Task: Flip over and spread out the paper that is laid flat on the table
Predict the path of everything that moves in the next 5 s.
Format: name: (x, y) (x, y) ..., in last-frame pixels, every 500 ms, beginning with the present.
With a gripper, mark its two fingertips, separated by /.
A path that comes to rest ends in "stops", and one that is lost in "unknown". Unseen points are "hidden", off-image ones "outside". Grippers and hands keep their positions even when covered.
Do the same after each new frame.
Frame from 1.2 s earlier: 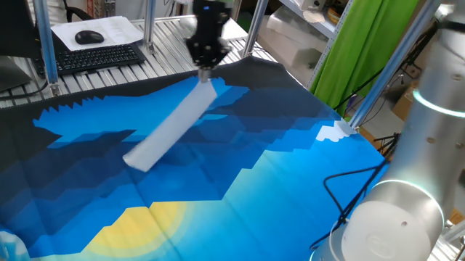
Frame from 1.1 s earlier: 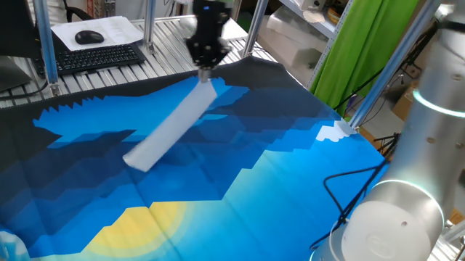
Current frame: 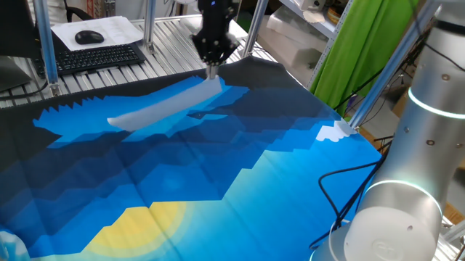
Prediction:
white sheet of paper: (167, 106) (175, 111) (178, 114) (172, 114) (169, 115) (173, 122) (184, 126) (202, 127) (221, 127) (229, 129) (222, 140)
gripper: (211, 76)/(211, 76) (214, 73)/(214, 73) (206, 72)/(206, 72) (206, 72)/(206, 72) (207, 72)/(207, 72) (207, 76)/(207, 76) (217, 74)/(217, 74) (234, 76)/(234, 76) (242, 70)/(242, 70) (239, 75)/(239, 75) (224, 90)/(224, 90)

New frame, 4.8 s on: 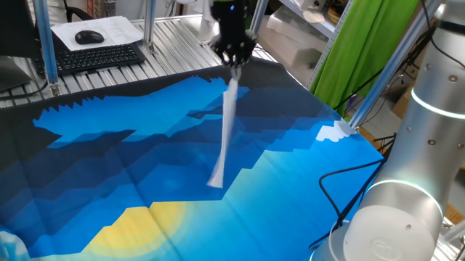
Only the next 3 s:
white sheet of paper: (227, 133) (216, 151) (215, 153) (208, 155) (205, 156) (191, 162) (151, 171)
gripper: (232, 82)/(232, 82) (216, 90)/(216, 90) (208, 94)/(208, 94) (195, 95)/(195, 95) (181, 102)/(181, 102) (170, 108)/(170, 108) (164, 114)/(164, 114)

